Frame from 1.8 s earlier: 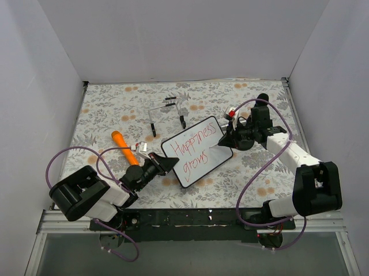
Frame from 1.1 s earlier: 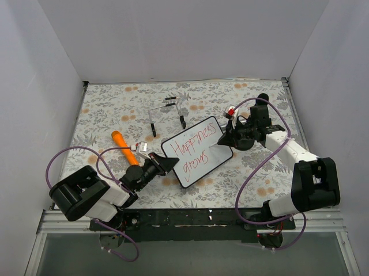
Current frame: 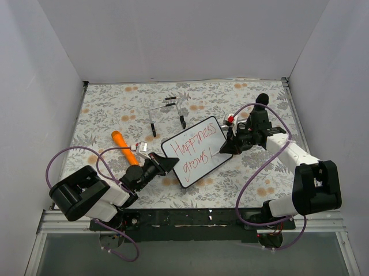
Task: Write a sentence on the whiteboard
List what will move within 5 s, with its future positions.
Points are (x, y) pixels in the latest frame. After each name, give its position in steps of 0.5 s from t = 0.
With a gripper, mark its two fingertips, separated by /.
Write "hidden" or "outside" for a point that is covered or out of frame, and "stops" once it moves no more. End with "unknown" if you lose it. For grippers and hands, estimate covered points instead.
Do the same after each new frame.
white marker with red tip: (224, 150) (223, 147) (223, 147) (224, 144) (226, 147) (226, 145) (227, 142) (228, 141) (227, 144) stops
robot's right gripper: (220, 150)/(220, 149) (219, 147)/(219, 146) (219, 145)/(220, 144) (221, 144)/(221, 143) (222, 148)/(222, 147) (224, 149)/(224, 148) (224, 142)/(225, 141) (225, 140)/(225, 139) (223, 144)/(224, 144) stops

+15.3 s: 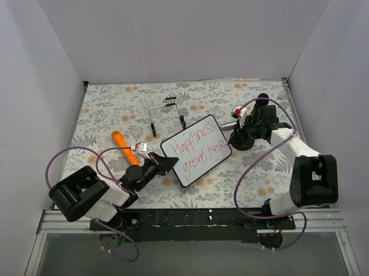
whiteboard: (196, 151) (196, 150) (196, 150) (197, 149) (190, 138) (181, 117) (172, 110) (164, 104) (159, 100) (160, 103) (161, 105)
white marker with red tip: (232, 141) (234, 142) (235, 143) (237, 144) (235, 152) stops
robot's left gripper: (178, 158)/(178, 158) (178, 158)/(178, 158) (178, 158)/(178, 158) (177, 157)/(177, 157) (172, 144)/(173, 144) (163, 120)/(164, 120) (148, 105)/(149, 105) (143, 101)/(144, 101) (137, 99)/(137, 99) (139, 104)/(140, 104) (140, 104)/(140, 104)
robot's right gripper: (228, 141)/(229, 140) (231, 144)/(232, 143) (232, 142)/(233, 141) (235, 144)/(235, 143) (234, 151)/(234, 149) stops

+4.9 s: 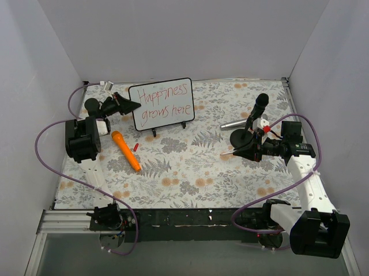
whiteboard: (161, 105) (161, 104) (160, 104) (160, 103) (160, 101) (159, 99) (159, 98) (157, 99) stops
wire easel stand: (166, 115) (166, 114) (165, 113) (164, 112) (163, 110) (162, 109) stops
robot's left gripper: (140, 104)/(140, 104) (138, 106)/(139, 107) (138, 107)/(139, 108) (137, 102)/(138, 102) (138, 101)/(138, 102) (137, 97)/(137, 98) (137, 96)/(137, 96) (135, 98)/(136, 98) (134, 104)/(135, 105) (134, 107)/(135, 108) (132, 108)/(136, 111)

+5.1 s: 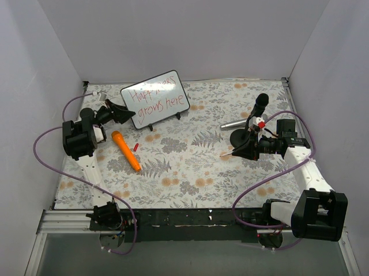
red marker cap: (136, 147) (136, 147) (136, 147) (136, 147) (136, 147) hidden hidden (141, 144) (140, 144) (141, 144) (161, 152)
robot's left gripper: (130, 108)/(135, 112) (109, 103)/(120, 105) (122, 114)/(138, 111) (133, 134)/(148, 131) (137, 146)/(144, 147) (134, 149)/(140, 149) (136, 147)/(140, 148) (137, 144)/(144, 145) (139, 144)/(145, 144) (140, 144)/(142, 144) (160, 150)/(162, 150)

